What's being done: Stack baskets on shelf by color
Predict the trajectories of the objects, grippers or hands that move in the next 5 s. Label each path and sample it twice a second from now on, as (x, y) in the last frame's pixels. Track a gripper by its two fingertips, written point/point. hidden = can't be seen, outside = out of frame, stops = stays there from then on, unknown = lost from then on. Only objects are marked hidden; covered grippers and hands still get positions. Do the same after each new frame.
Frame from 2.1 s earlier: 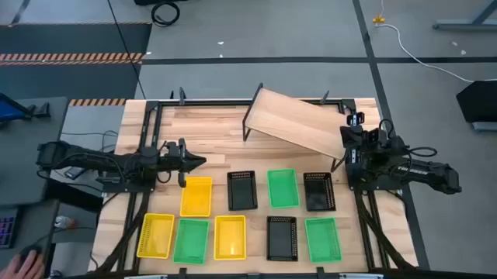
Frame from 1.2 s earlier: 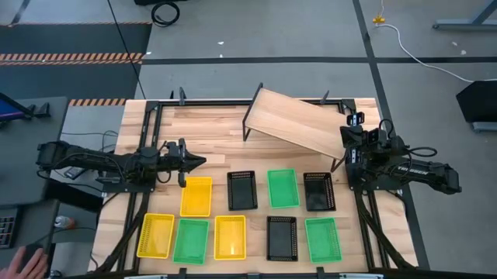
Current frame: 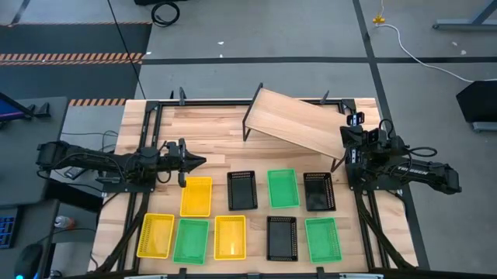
robot's left gripper: (206, 159)/(207, 161) (206, 159)/(207, 161) (207, 158)/(207, 159) (209, 128)/(209, 130) (213, 142)/(214, 142) (204, 178)/(209, 181) (207, 182)/(217, 186) (212, 183)/(222, 186) (211, 186)/(222, 189) (208, 186)/(219, 189) (208, 191)/(219, 193)
robot's right gripper: (341, 126)/(341, 125) (341, 126)/(341, 125) (341, 126)/(341, 125) (341, 126)/(341, 125) (340, 126)/(340, 125) (340, 126)/(340, 125) (340, 126)/(340, 125) (340, 126)/(340, 125) (319, 141)/(319, 141) (322, 149)/(322, 148) (348, 137)/(348, 136)

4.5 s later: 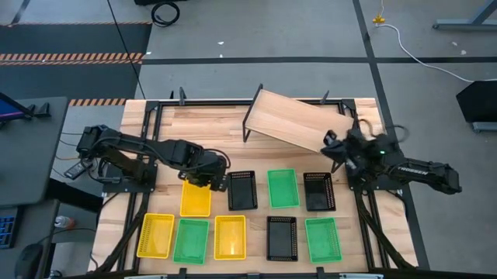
yellow plastic basket: (196, 196) (196, 196) (196, 196) (196, 196) (197, 196) (198, 196) (204, 184) (220, 148) (238, 115) (256, 112) (260, 112)
robot's left gripper: (208, 186)/(219, 189) (208, 191)/(219, 193) (210, 180)/(221, 182) (205, 181)/(216, 184) (206, 196)/(217, 199) (211, 197)/(219, 199) (215, 187)/(216, 187) (236, 144)/(236, 144) (253, 110)/(253, 110) (270, 107)/(271, 107) (273, 108)/(274, 109)
robot's right gripper: (322, 149)/(322, 148) (348, 137)/(348, 136) (338, 121)/(334, 115) (311, 135)/(313, 130) (309, 138)/(311, 134) (311, 144)/(311, 138) (312, 143)/(312, 137) (309, 136)/(311, 131) (310, 132)/(312, 128) (312, 130)/(315, 126) (313, 127)/(316, 123)

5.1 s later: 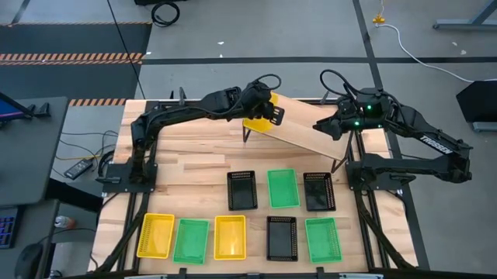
yellow plastic basket: (261, 112) (265, 117) (269, 121) (271, 123) (271, 124) (270, 121) (269, 117) (268, 112) (269, 109) stops
robot's left gripper: (274, 106)/(275, 107) (269, 104)/(276, 108) (274, 120)/(279, 126) (260, 133)/(259, 145) (261, 131)/(258, 144) (265, 138)/(261, 150) (265, 129)/(262, 139) (261, 125)/(261, 128) (258, 123)/(257, 125) (256, 118)/(255, 121) (258, 121)/(257, 126)

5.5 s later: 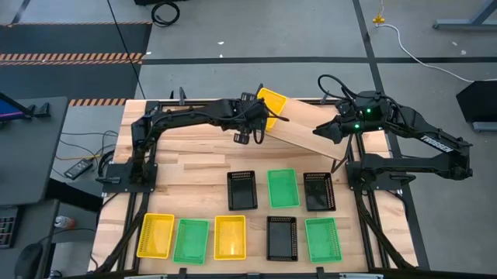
robot's left gripper: (253, 113)/(251, 122) (255, 118)/(254, 127) (269, 118)/(270, 128) (268, 120)/(268, 130) (269, 120)/(269, 129) (265, 115)/(266, 124) (264, 118)/(267, 127) (251, 153)/(254, 162) (241, 161)/(244, 172) (269, 185)/(268, 196) (273, 178)/(272, 189)
robot's right gripper: (312, 132)/(316, 128) (312, 132)/(316, 129) (312, 132)/(315, 128) (312, 133)/(315, 129) (312, 134)/(315, 129) (312, 134)/(315, 129) (312, 134)/(315, 130) (305, 162)/(306, 156) (295, 191)/(294, 183) (295, 208)/(294, 199) (300, 205)/(300, 196)

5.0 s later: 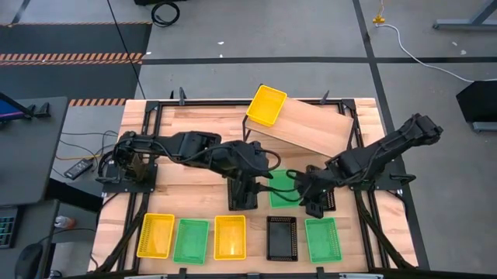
green plastic basket: (283, 188) (283, 188) (283, 188) (283, 189) (281, 188) (275, 169) (291, 131) (296, 121) stops
robot's left gripper: (273, 178)/(272, 189) (264, 177)/(264, 188) (239, 174)/(240, 184) (228, 175)/(230, 185) (227, 171)/(230, 180) (228, 166)/(231, 176) stops
robot's right gripper: (300, 205)/(300, 196) (294, 210)/(293, 201) (288, 212)/(289, 202) (287, 214)/(288, 207) (288, 207)/(288, 207) (278, 186)/(278, 185) (296, 147)/(296, 146) (296, 127)/(296, 126) (295, 136)/(295, 135) (294, 137)/(295, 134) (297, 137)/(301, 131)

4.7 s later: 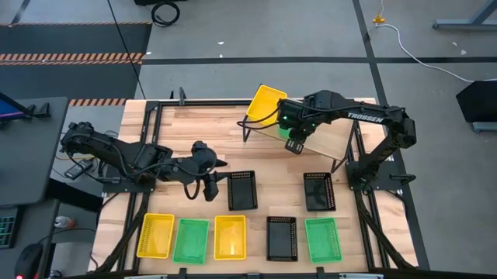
black plastic basket: (319, 191) (319, 191) (319, 191) (319, 191) (319, 191) (319, 191) (319, 194) (318, 187) (315, 173) (314, 166) (316, 148)
robot's left gripper: (228, 164)/(232, 173) (228, 164)/(232, 173) (230, 164)/(234, 173) (233, 167)/(235, 176) (233, 172)/(235, 180) (234, 173)/(237, 181) (234, 174)/(237, 182) (234, 170)/(237, 178) (233, 176)/(235, 185) (229, 180)/(231, 189) (229, 179)/(231, 188)
robot's right gripper: (293, 137)/(296, 132) (304, 148)/(307, 142) (319, 184)/(320, 176) (328, 215)/(328, 207) (324, 218)/(325, 209) (326, 216)/(327, 206) (325, 215)/(325, 214) (326, 208)/(326, 207) (326, 178)/(326, 178) (324, 171)/(324, 171) (328, 152)/(328, 152)

